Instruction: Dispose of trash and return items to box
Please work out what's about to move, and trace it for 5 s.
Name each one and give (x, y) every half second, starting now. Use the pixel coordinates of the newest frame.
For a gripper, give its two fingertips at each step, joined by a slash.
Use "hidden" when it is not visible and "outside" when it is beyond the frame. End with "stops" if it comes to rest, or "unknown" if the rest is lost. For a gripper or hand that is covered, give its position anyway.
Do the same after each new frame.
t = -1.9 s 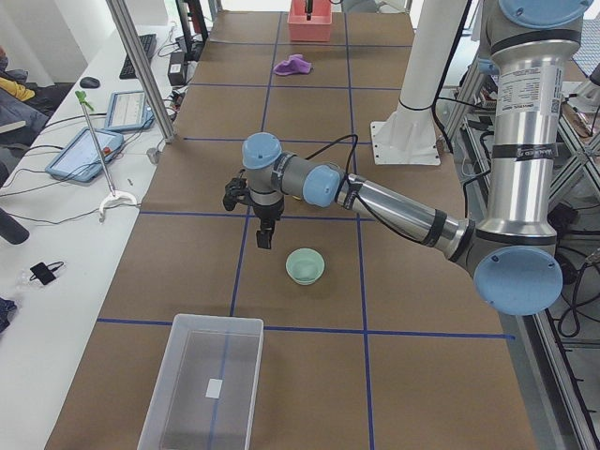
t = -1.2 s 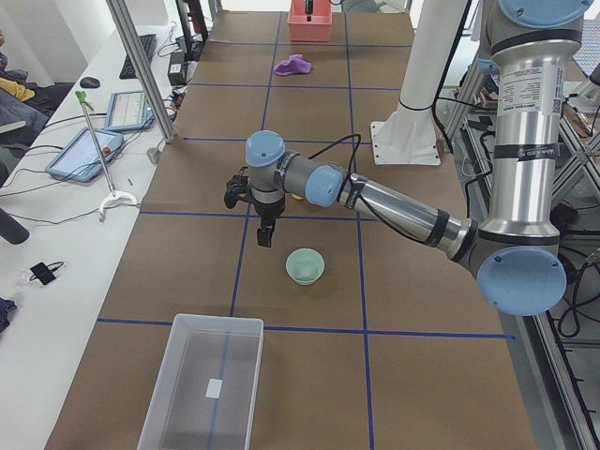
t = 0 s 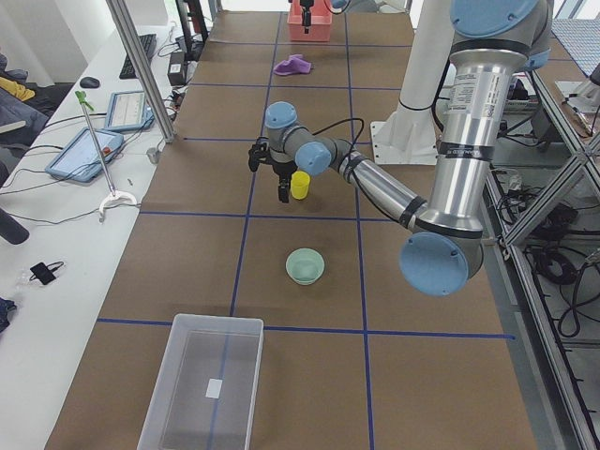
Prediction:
yellow cup: (300, 185) (300, 185) (299, 182) (299, 180) (290, 188) (268, 214) (247, 239) (236, 287) (225, 337) (222, 345) (220, 353)
purple cloth: (292, 66) (292, 66) (292, 66) (292, 66) (292, 66) (292, 66) (292, 66) (292, 67) (292, 67) (291, 44) (289, 21)
robot's left gripper: (285, 202)/(289, 182) (294, 199)/(296, 180) (299, 197)/(300, 184) (300, 190)/(300, 190) (293, 175)/(293, 175) (262, 187)/(262, 187) (243, 244)/(243, 243) (225, 311)/(226, 310) (217, 348)/(217, 347) (221, 361)/(222, 361) (221, 372)/(221, 371)
robot's right gripper: (306, 37)/(304, 30) (307, 40)/(304, 33) (306, 42)/(304, 35) (303, 45)/(300, 38) (297, 54)/(295, 46) (292, 62)/(290, 54) (292, 65)/(290, 57) (292, 68)/(291, 60) (292, 70)/(292, 67) (287, 55)/(287, 55) (281, 23)/(281, 23)

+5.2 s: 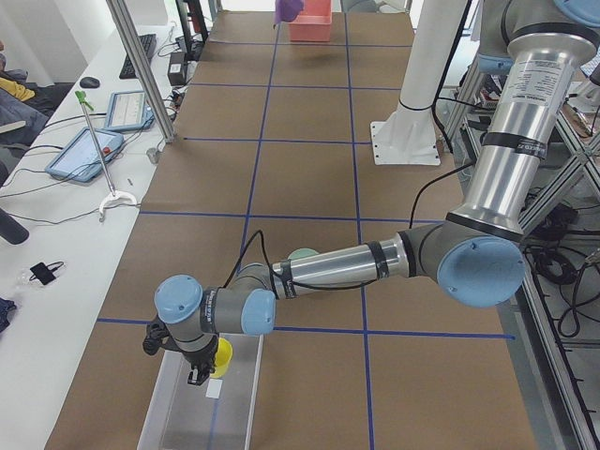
yellow cup: (218, 357) (225, 352) (231, 347) (229, 351) stops
light green bowl: (305, 266) (305, 266) (305, 266) (305, 266) (305, 266) (305, 266) (305, 266) (305, 266) (305, 266) (304, 263) (274, 274)
purple cloth: (288, 9) hidden hidden hidden hidden hidden (314, 21) stops
robot's left gripper: (212, 370)/(212, 369) (221, 358)/(221, 357) (228, 359)/(229, 358) (215, 362)/(220, 342) (208, 312)/(214, 279) (251, 259)/(249, 231) (285, 282)/(284, 256) (290, 297)/(290, 272) (298, 294)/(299, 269) (303, 282)/(303, 278) (298, 261)/(298, 260)
robot's right gripper: (285, 1)/(285, 1) outside outside outside outside outside outside outside outside outside (301, 2)/outside

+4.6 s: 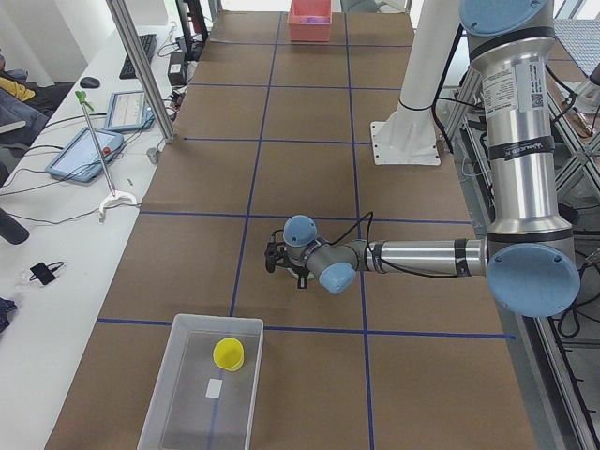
light green bowl: (304, 262) (271, 275) (237, 288) (214, 330) (205, 371) hidden hidden hidden (211, 418) stops
robot's left gripper: (304, 280)/(304, 277) (294, 259)/(294, 258) (250, 291)/(250, 290) (214, 356)/(214, 355) (201, 401)/(201, 400) (206, 415)/(206, 414) (212, 422)/(211, 420) (207, 417)/(201, 400) (220, 337)/(218, 317) (251, 285)/(254, 265) (264, 289)/(271, 261)
robot's right gripper: outside (301, 3)/outside (295, 9)/(292, 3) (294, 10)/(291, 4) (294, 11)/(291, 5) (294, 12)/(291, 6) (293, 12)/(290, 6) (292, 13)/(290, 6) (289, 15)/(287, 9) stops

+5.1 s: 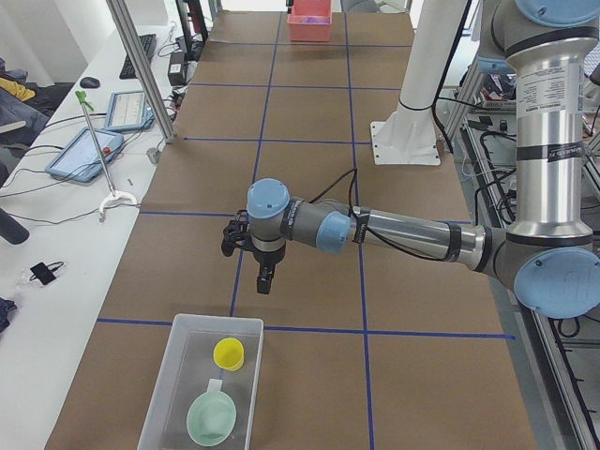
robot's left gripper: (266, 291)/(273, 262) (270, 294)/(278, 264) (272, 291)/(280, 262) (272, 292)/(280, 262) (272, 292)/(280, 262) (272, 291)/(279, 261) (271, 288)/(279, 259) (271, 269)/(280, 241) (270, 263)/(280, 235) (269, 267)/(279, 239) (268, 269)/(278, 241)

